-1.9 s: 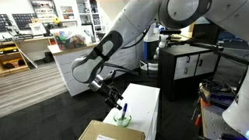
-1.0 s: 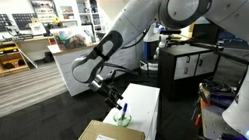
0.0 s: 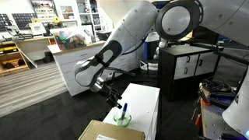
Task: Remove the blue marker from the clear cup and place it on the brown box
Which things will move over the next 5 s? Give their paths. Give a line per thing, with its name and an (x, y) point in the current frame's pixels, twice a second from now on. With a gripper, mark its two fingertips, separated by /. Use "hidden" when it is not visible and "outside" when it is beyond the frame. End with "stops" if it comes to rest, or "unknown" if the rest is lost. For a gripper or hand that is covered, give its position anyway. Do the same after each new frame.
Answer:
black robot gripper: (121, 108)/(121, 98) (122, 107)/(121, 99) (124, 106)/(123, 99) (126, 107)/(124, 101) (128, 109)/(126, 102) (130, 109)/(127, 103) (129, 112)/(127, 105) (126, 110)/(125, 104) (126, 109)/(125, 104) (127, 108)/(126, 105) (127, 106)/(126, 104)

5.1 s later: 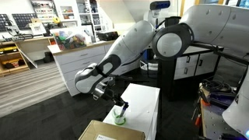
blue marker: (123, 111) (121, 109) (118, 106) (116, 103) (114, 100) (107, 100) (101, 105) (93, 113) (91, 121) (91, 124) (96, 128)
black robot gripper: (127, 106)/(126, 104) (125, 103)/(124, 101) (123, 100)/(122, 98) (121, 97)/(120, 95) (119, 94)/(118, 91) (112, 93)/(112, 91) (107, 98)/(107, 95) (101, 106)/(101, 103) (99, 113)/(99, 111) (100, 117)/(100, 114) (105, 122)/(106, 120)

